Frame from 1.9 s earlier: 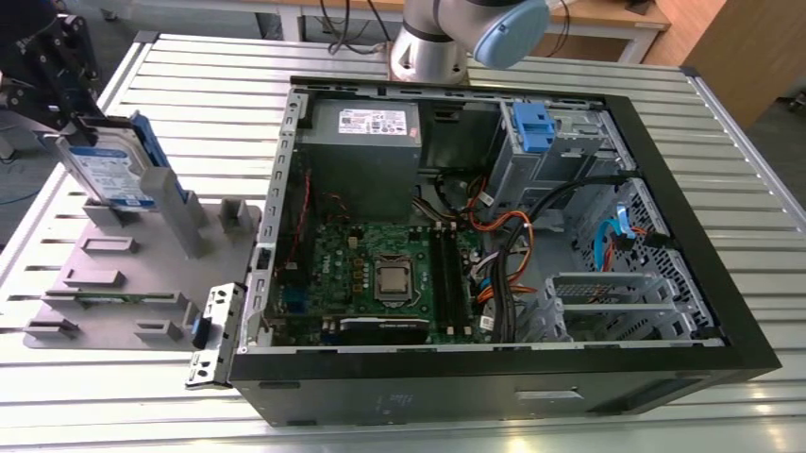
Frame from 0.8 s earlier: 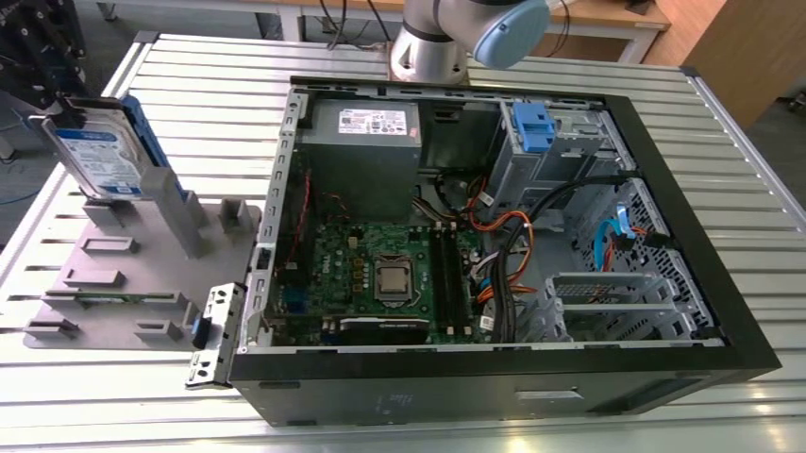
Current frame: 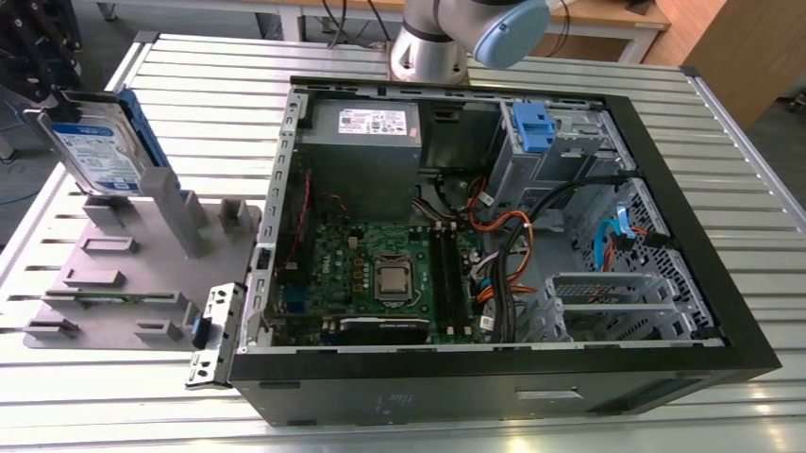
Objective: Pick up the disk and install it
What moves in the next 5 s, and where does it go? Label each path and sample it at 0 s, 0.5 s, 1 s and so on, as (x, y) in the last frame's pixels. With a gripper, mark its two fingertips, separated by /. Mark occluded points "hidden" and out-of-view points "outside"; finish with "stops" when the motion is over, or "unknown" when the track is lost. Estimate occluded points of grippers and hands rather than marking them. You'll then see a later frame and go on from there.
hard disk in blue caddy: (105, 146) (103, 144) (101, 140) (98, 136) (97, 135) (96, 133) (94, 131) (92, 128) (91, 126) (89, 125) (85, 116)
black robot gripper: (66, 120)/(72, 108) (63, 117)/(70, 106) (60, 114)/(66, 102) (56, 108)/(63, 97) (55, 107)/(62, 96) (55, 105)/(61, 94) (53, 103)/(59, 91) (50, 99)/(57, 88) (49, 98)/(55, 86) (48, 96)/(54, 84) (40, 86)/(47, 75)

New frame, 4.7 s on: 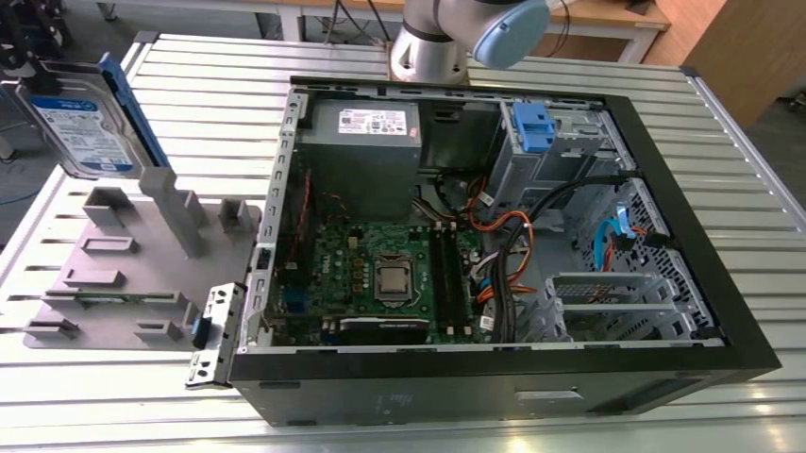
hard disk in blue caddy: (88, 121) (84, 113) (78, 102) (71, 91) (62, 78) (54, 65) (51, 60) (48, 54) (45, 49) stops
black robot gripper: (44, 92)/(50, 81) (38, 82)/(44, 71) (29, 70)/(36, 58) (19, 55)/(26, 44) (10, 40)/(18, 28) (1, 24)/(9, 13) outside outside outside outside outside

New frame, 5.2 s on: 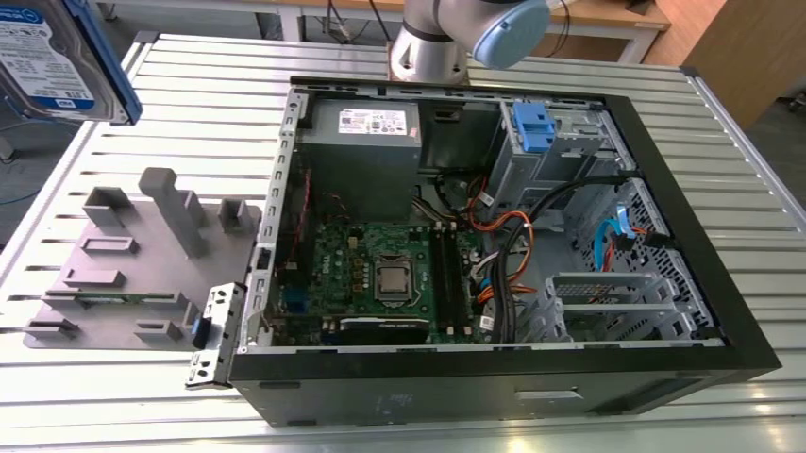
hard disk in blue caddy: (47, 48) (54, 48) (65, 48) (82, 50) (98, 51) (115, 52) (132, 53) (145, 53) (156, 54) stops
black robot gripper: outside outside outside outside outside outside (92, 1)/(98, 0) (105, 3)/(111, 0) (118, 5)/(125, 0) outside outside

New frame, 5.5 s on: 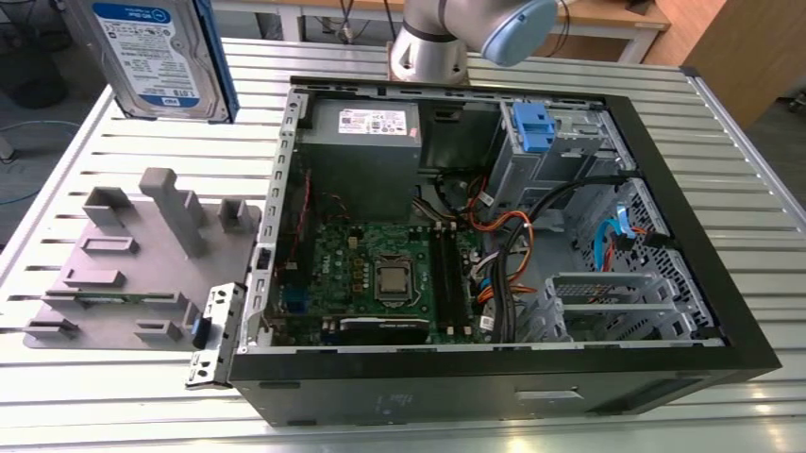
hard disk in blue caddy: (157, 47) (162, 47) (171, 47) (187, 48) (204, 49) (221, 50) (231, 51) (237, 51) (242, 51) stops
black robot gripper: outside outside outside outside outside (201, 3)/(205, 0) (205, 3)/(209, 0) (212, 4)/(215, 0) (218, 4)/(222, 0) stops

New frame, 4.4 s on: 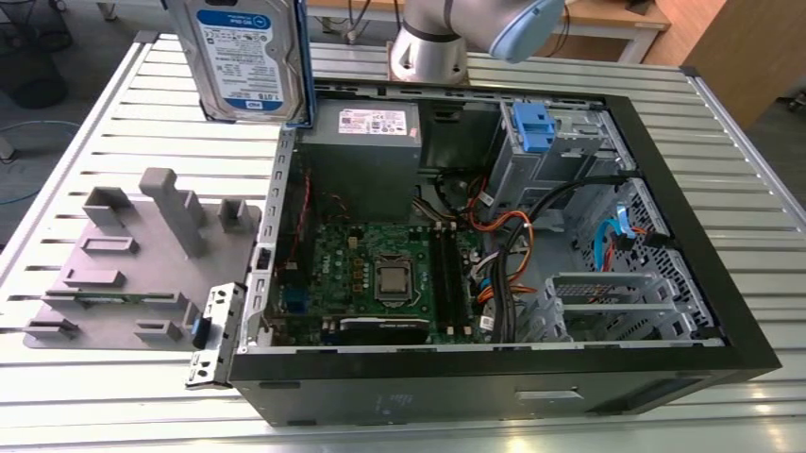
hard disk in blue caddy: (247, 52) (248, 52) (249, 52) (251, 52) (253, 53) (257, 53) (262, 53) (266, 53) (270, 53) (275, 54) (281, 54)
black robot gripper: (223, 5)/(227, 0) (224, 5)/(227, 0) (225, 5)/(229, 0) (228, 5)/(231, 0) (231, 5)/(235, 0) (236, 5)/(239, 0) (240, 6)/(244, 0) (245, 6)/(249, 0) (249, 6)/(253, 0) (256, 7)/(259, 0) (262, 8)/(264, 0)

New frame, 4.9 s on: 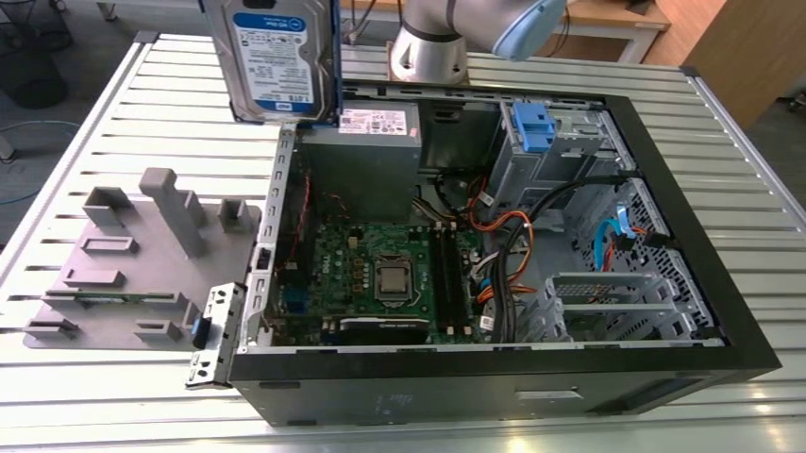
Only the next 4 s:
hard disk in blue caddy: (280, 54) (285, 54) (294, 54) (303, 55) (313, 55) (321, 56) (330, 57) (339, 57) (346, 58)
black robot gripper: (261, 8)/(263, 0) (268, 8)/(270, 0) (279, 9)/(281, 0) (290, 9)/(292, 0) (300, 10)/(303, 0) (310, 11)/(313, 0) (320, 12)/(322, 1) (330, 12)/(332, 1) (339, 13)/(340, 1)

